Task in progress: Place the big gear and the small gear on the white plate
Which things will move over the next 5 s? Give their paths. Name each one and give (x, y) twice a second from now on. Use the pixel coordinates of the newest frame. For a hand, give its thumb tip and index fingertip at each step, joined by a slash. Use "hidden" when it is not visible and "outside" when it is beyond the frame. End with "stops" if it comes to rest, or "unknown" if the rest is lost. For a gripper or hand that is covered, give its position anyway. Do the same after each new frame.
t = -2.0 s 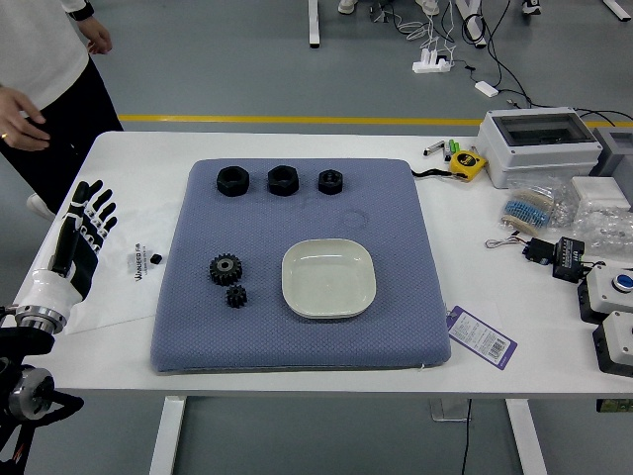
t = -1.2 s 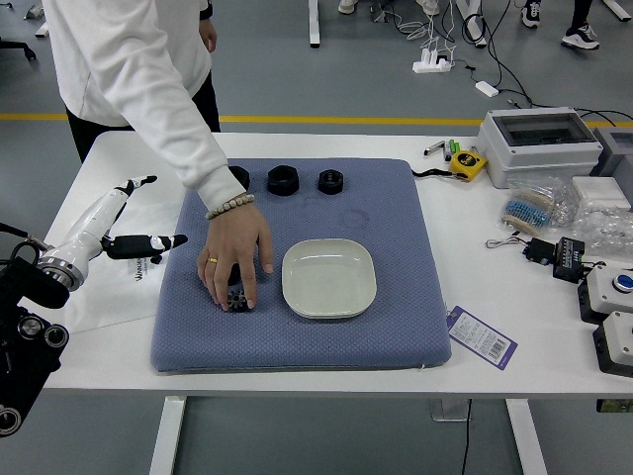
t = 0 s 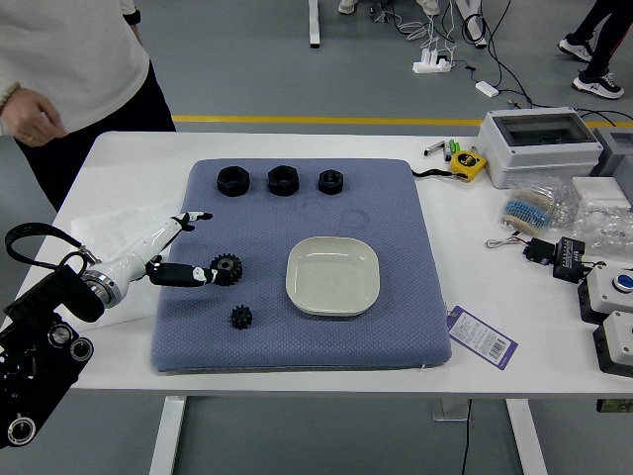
big black gear: (226, 269) (226, 269) (226, 269) (225, 269) (224, 270) (232, 269) (253, 263) (299, 275) (293, 274) stops
white plate: (332, 276) (332, 276) (332, 276) (332, 276) (332, 276) (332, 276) (332, 276) (386, 280) (386, 280) (378, 280) (370, 280)
white and black robot hand: (230, 277)/(212, 216) (233, 290)/(236, 230) (231, 285)/(236, 231) (237, 287)/(243, 244) (238, 285)/(243, 260) (243, 284)/(247, 262) (257, 277)/(264, 254) (296, 263)/(304, 244) (301, 264)/(318, 240) stops
human hand with bracelet and ring on the left: (61, 126)/(65, 135) outside (32, 163)/(22, 167) (41, 163)/(31, 168) (41, 169)/(31, 175) (38, 169)/(28, 175) (39, 169)/(29, 175) (44, 170)/(34, 175) (89, 115)/(93, 124) stops
human hand with black watch on the right: (137, 42)/(140, 44) outside outside outside outside outside outside outside (240, 69)/(246, 83) (251, 84)/(258, 98) (262, 99)/(269, 112)

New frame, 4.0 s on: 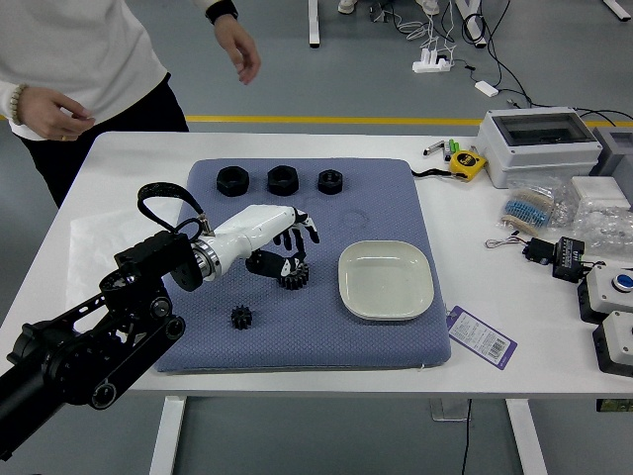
big black gear: (293, 274) (293, 273) (294, 271) (295, 270) (296, 269) (296, 267) (297, 266) (298, 265) (299, 264) (315, 275) (324, 288)
white plate: (386, 280) (378, 280) (370, 280) (363, 280) (355, 280) (347, 279) (339, 279) (332, 279) (324, 279) stops
white and black robot hand: (301, 264)/(318, 240) (301, 267)/(318, 242) (302, 269)/(318, 244) (302, 271)/(318, 246) (303, 274)/(318, 248) (303, 276)/(318, 250) (304, 279)/(318, 252) (304, 281)/(318, 254) (305, 284)/(318, 256) (317, 297)/(333, 269) (323, 298)/(343, 252)
human hand with bracelet and ring on the left: (89, 115)/(93, 124) (89, 116)/(92, 124) (88, 116)/(91, 125) (88, 117)/(90, 125) (88, 118)/(89, 126) (87, 118)/(88, 127) (87, 119)/(86, 127) (86, 120)/(85, 128) (86, 121)/(84, 129) (55, 125)/(55, 133) (49, 142)/(47, 151)
human hand with black watch on the right: (240, 69)/(246, 83) (251, 84)/(258, 98) (262, 99)/(269, 112) (273, 113)/(280, 127) (283, 128)/(292, 141) (294, 143)/(303, 156) (305, 158)/(314, 170) (316, 172)/(326, 184) (326, 187)/(337, 199) (282, 109)/(291, 108) (233, 81)/(242, 82)

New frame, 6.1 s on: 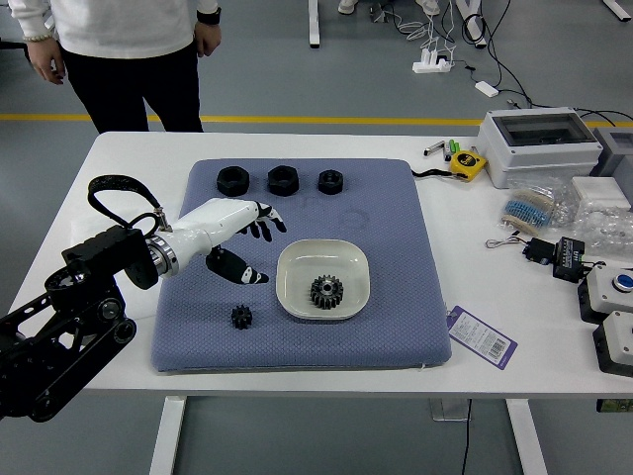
small black gear: (241, 317) (241, 317) (241, 317) (241, 317) (241, 317) (241, 318) (238, 321) (234, 324) stops
white and black robot hand: (268, 279)/(285, 231) (240, 312)/(260, 280) (234, 327)/(256, 293) (237, 340)/(263, 297) (247, 341)/(272, 298) (250, 336)/(270, 307) (248, 335)/(263, 315) (244, 340)/(256, 322) (241, 344)/(253, 328) stops
human hand with bracelet and ring on the left: (62, 73)/(59, 84) (41, 65)/(35, 70) (26, 76)/(21, 81) (26, 83)/(21, 88) (29, 86)/(23, 92) (29, 87)/(23, 93) (28, 87)/(23, 93) (29, 89)/(24, 95) (27, 93)/(22, 99) (14, 99)/(11, 105) (5, 104)/(2, 112)
human hand with black watch on the right: (200, 55)/(209, 54) (170, 14)/(180, 15) (153, 28)/(160, 26) (151, 34)/(155, 33) outside outside outside outside outside outside outside

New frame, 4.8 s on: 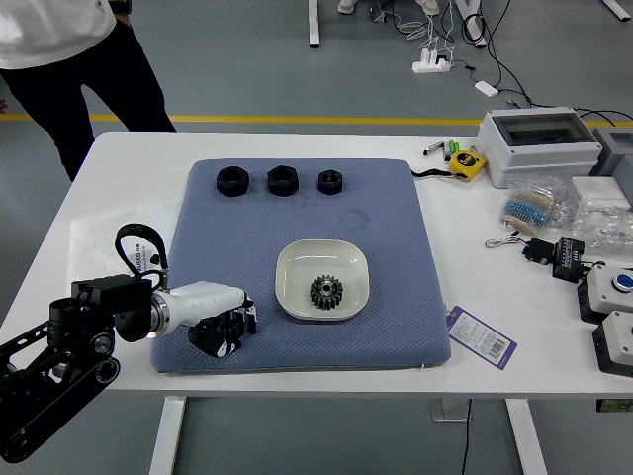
small black gear: (232, 328) (232, 325) (232, 325) (233, 326) (233, 326) (234, 323) (239, 307) (278, 271) (304, 251) (301, 257) (294, 262)
white and black robot hand: (238, 346)/(252, 332) (235, 338)/(253, 318) (229, 337)/(250, 318) (228, 338)/(250, 320) (229, 338)/(247, 325) (229, 334)/(247, 321) (235, 320)/(253, 306) (275, 285)/(291, 269) (301, 266)/(316, 248) (305, 276)/(318, 248) (311, 264)/(313, 214)
human hand with bracelet and ring on the left: (5, 104)/(2, 112) outside outside outside (57, 96)/(56, 105) (67, 94)/(65, 103) (76, 91)/(75, 100) (78, 89)/(77, 99) (79, 86)/(78, 96) (70, 76)/(69, 85) (56, 66)/(54, 75)

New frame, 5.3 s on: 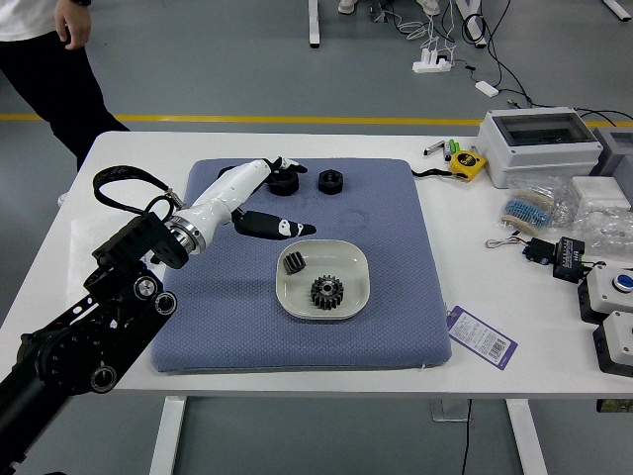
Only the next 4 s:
white and black robot hand: (315, 230)/(307, 170) (249, 181)/(233, 137) (179, 192)/(171, 155) (129, 201)/(137, 161) (116, 203)/(130, 169) (110, 208)/(127, 176) (109, 215)/(127, 181) (110, 218)/(129, 185) (111, 222)/(131, 189)

